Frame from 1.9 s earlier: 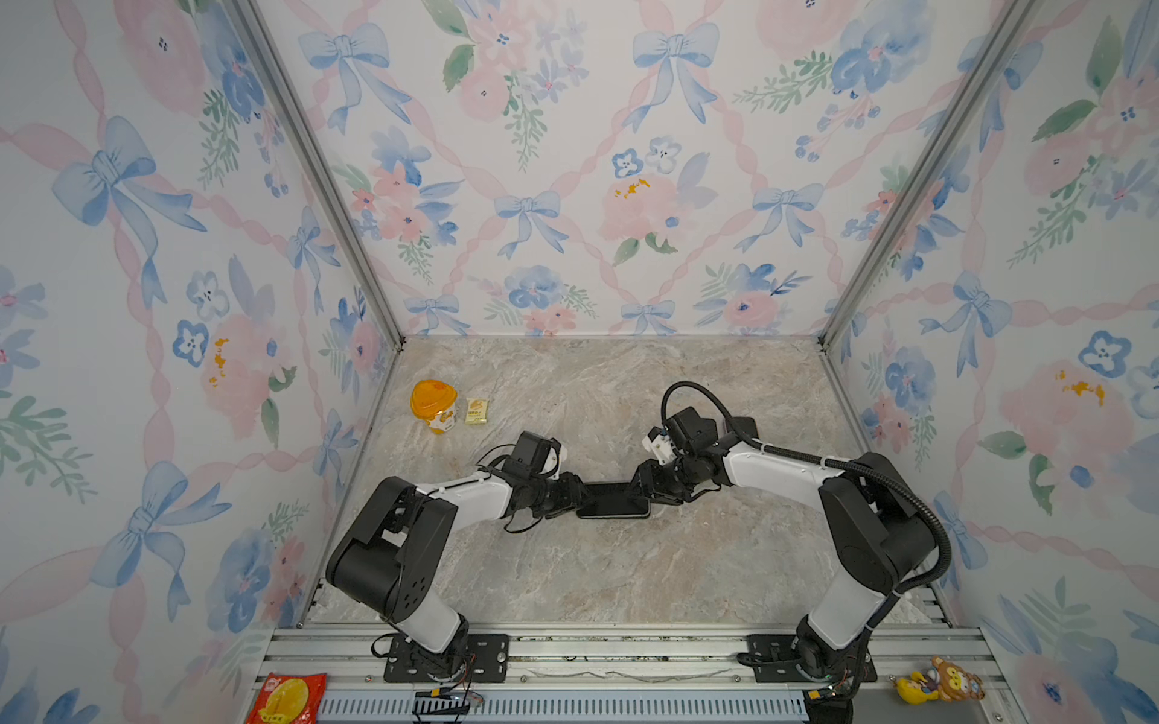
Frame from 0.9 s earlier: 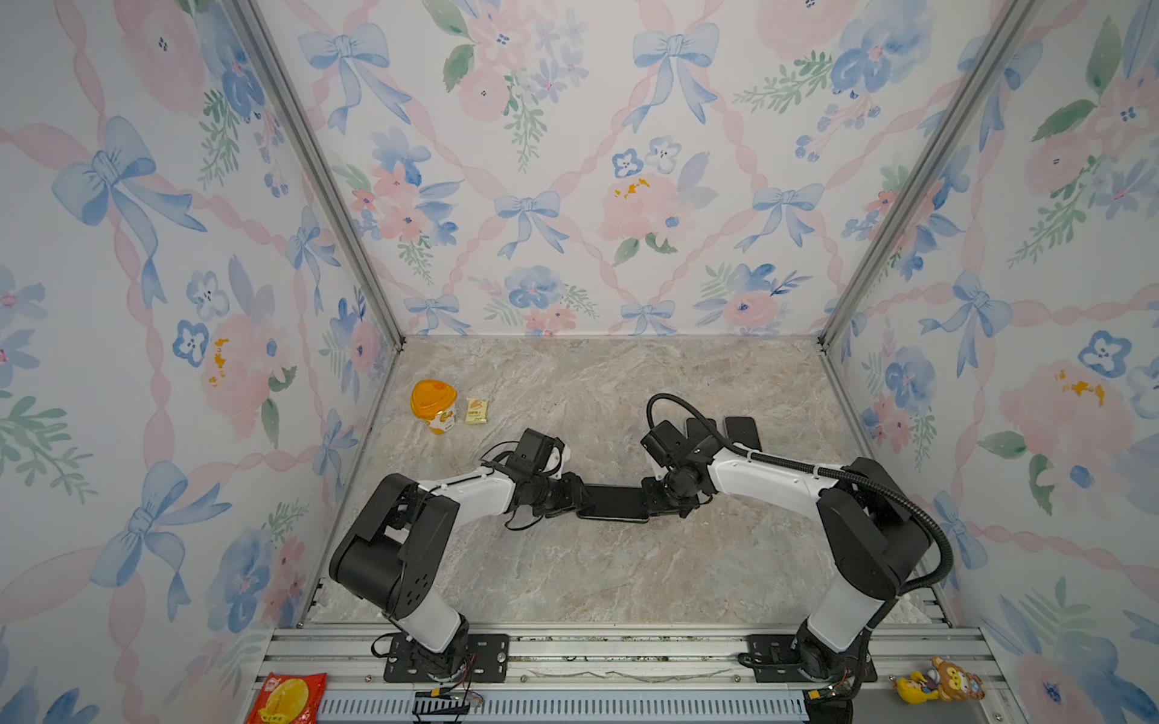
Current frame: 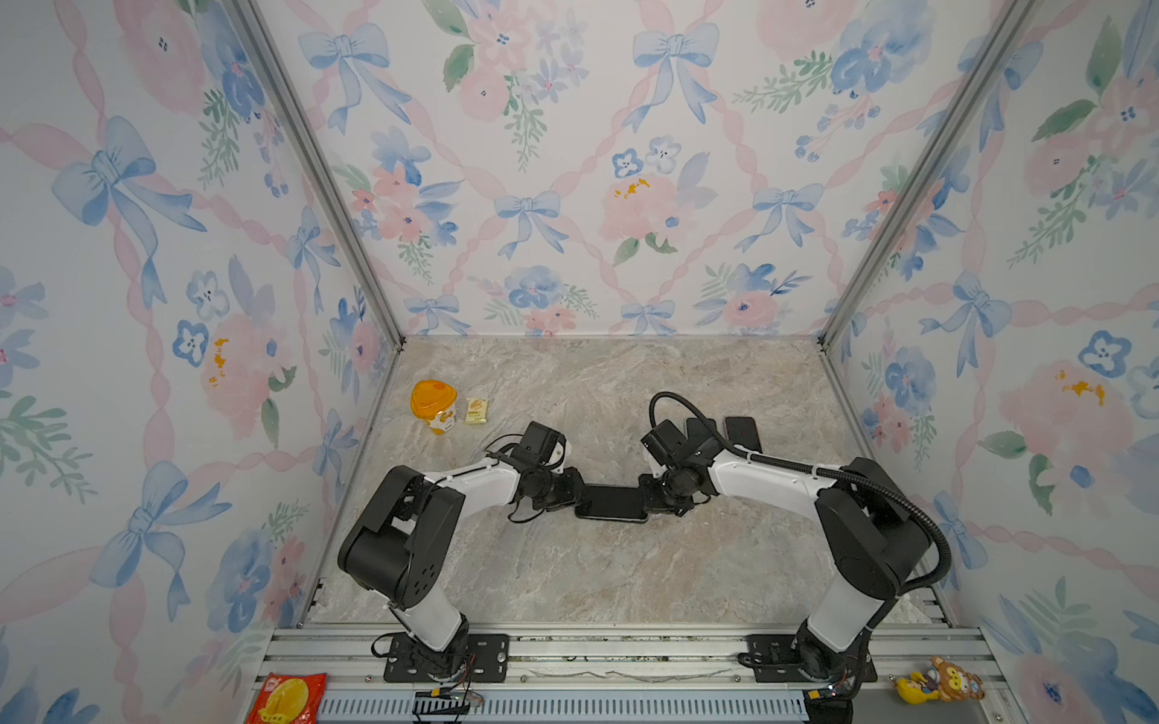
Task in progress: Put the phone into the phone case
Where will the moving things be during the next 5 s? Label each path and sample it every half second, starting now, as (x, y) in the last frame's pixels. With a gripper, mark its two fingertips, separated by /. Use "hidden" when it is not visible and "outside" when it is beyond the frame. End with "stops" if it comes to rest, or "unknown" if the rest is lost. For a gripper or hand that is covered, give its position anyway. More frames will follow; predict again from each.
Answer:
robot's left gripper: (578, 501)/(592, 497) (579, 501)/(592, 498) (578, 502)/(592, 496) (574, 511)/(589, 505) (575, 514)/(588, 509) (575, 514)/(588, 509) (575, 514)/(588, 509) (576, 514)/(588, 509) (573, 514)/(586, 508) (581, 537)/(599, 529) (594, 529)/(611, 521)
robot's right gripper: (640, 508)/(646, 508) (640, 510)/(645, 510) (641, 508)/(645, 508) (644, 509)/(656, 510) (641, 514)/(647, 514) (641, 514)/(646, 515) (641, 516)/(646, 517) (641, 517)/(646, 517) (641, 517)/(651, 516) (632, 490)/(649, 484) (618, 489)/(636, 481)

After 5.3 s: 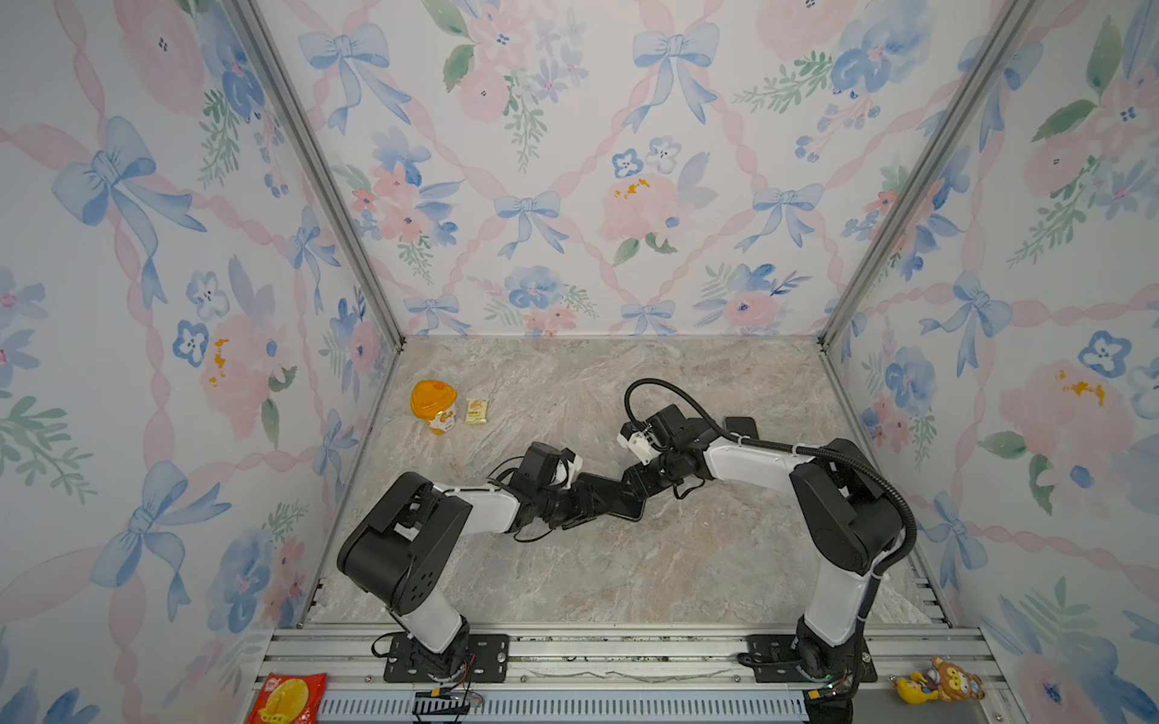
robot's right gripper: (619, 492)/(634, 485) (626, 503)/(637, 499) (626, 509)/(642, 508) (636, 514)/(650, 515) (638, 515)/(647, 515) (639, 515)/(644, 515) (638, 515)/(642, 515) (638, 515)/(642, 516) (637, 515)/(641, 515) (637, 513)/(640, 513) (635, 498)/(639, 498)

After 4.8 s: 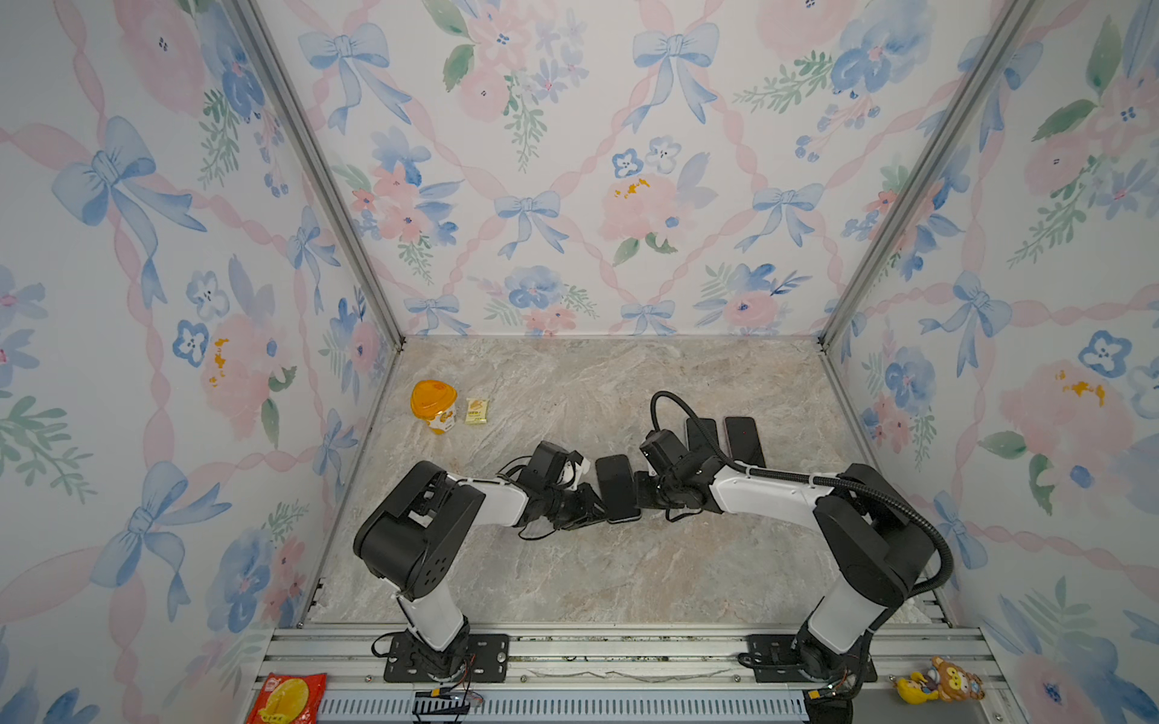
robot's right gripper: (635, 499)/(637, 499) (654, 498)/(660, 498) (640, 503)/(647, 504) (632, 510)/(638, 510) (634, 510)/(637, 510) (633, 503)/(635, 503) (634, 513)/(646, 513) stops

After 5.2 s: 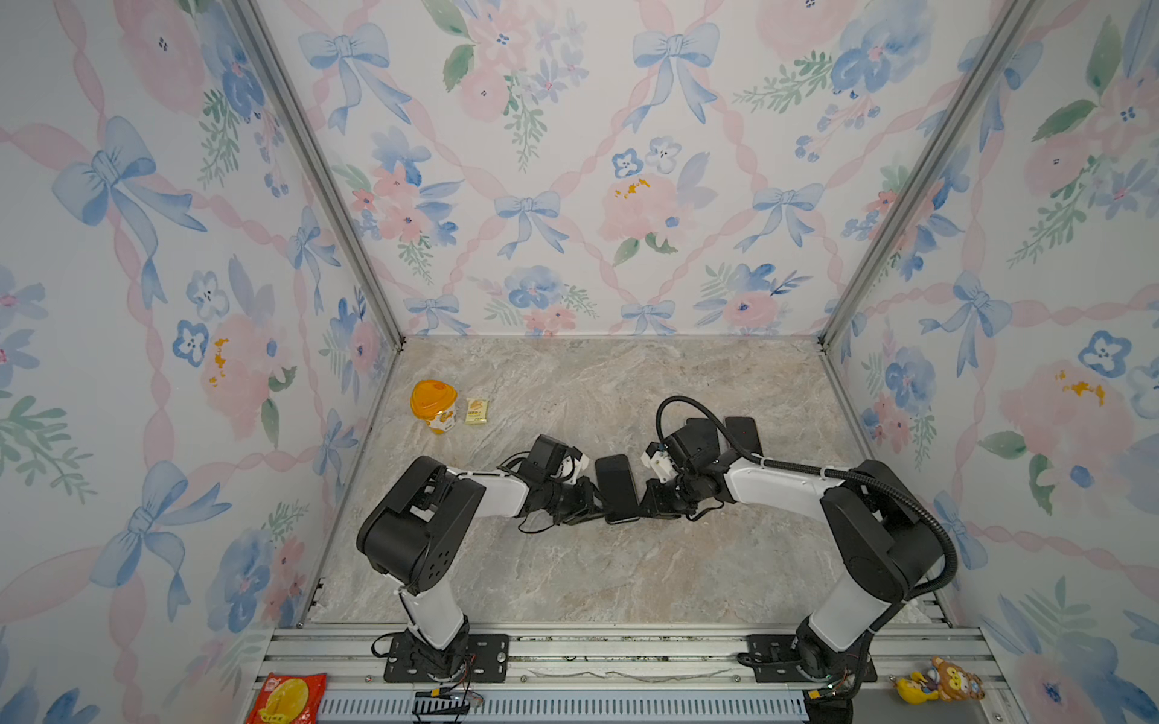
black phone: (618, 487) (618, 487) (619, 487) (619, 487) (619, 487) (627, 485) (629, 485) (632, 482) (641, 466) (650, 451) (656, 442)
black phone case: (618, 489) (618, 489) (619, 489) (619, 489) (619, 489) (627, 487) (629, 487) (632, 484) (641, 468) (650, 453) (656, 443)
robot's left gripper: (603, 515)/(612, 510) (605, 515)/(613, 511) (605, 516)/(613, 512) (606, 516)/(615, 512) (607, 515)/(615, 512) (607, 508)/(619, 505) (563, 501)/(592, 493) stops
robot's right gripper: (637, 514)/(641, 514) (637, 516)/(639, 516) (640, 515)/(644, 515) (639, 512)/(647, 512) (637, 511)/(642, 511) (637, 506)/(666, 505) (608, 493)/(649, 490) (615, 491)/(646, 488) (647, 453)/(677, 453) (641, 446)/(670, 446) (635, 447)/(671, 446)

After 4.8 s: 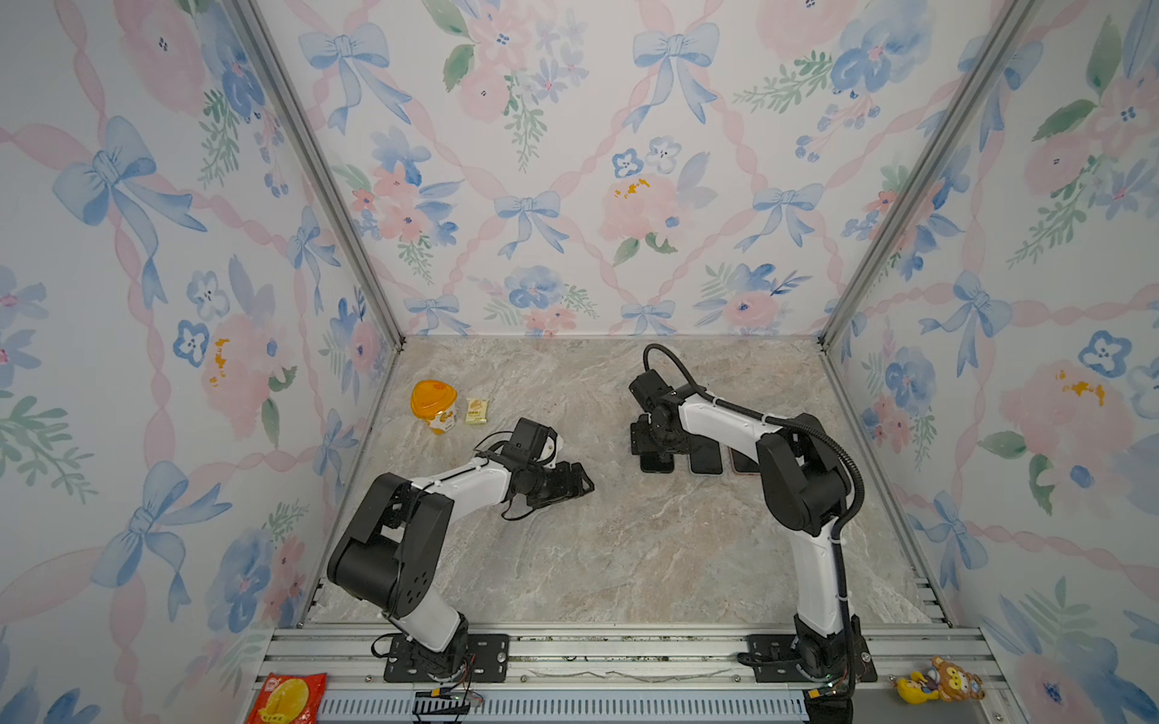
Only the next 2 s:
robot's left gripper: (563, 497)/(592, 488) (549, 485)/(583, 480) (494, 456)/(534, 460) (457, 453)/(496, 455) (458, 440)/(501, 443)
robot's right gripper: (638, 448)/(672, 447) (642, 438)/(684, 432) (706, 453)/(751, 443) (740, 456)/(787, 453) (752, 429)/(796, 432)

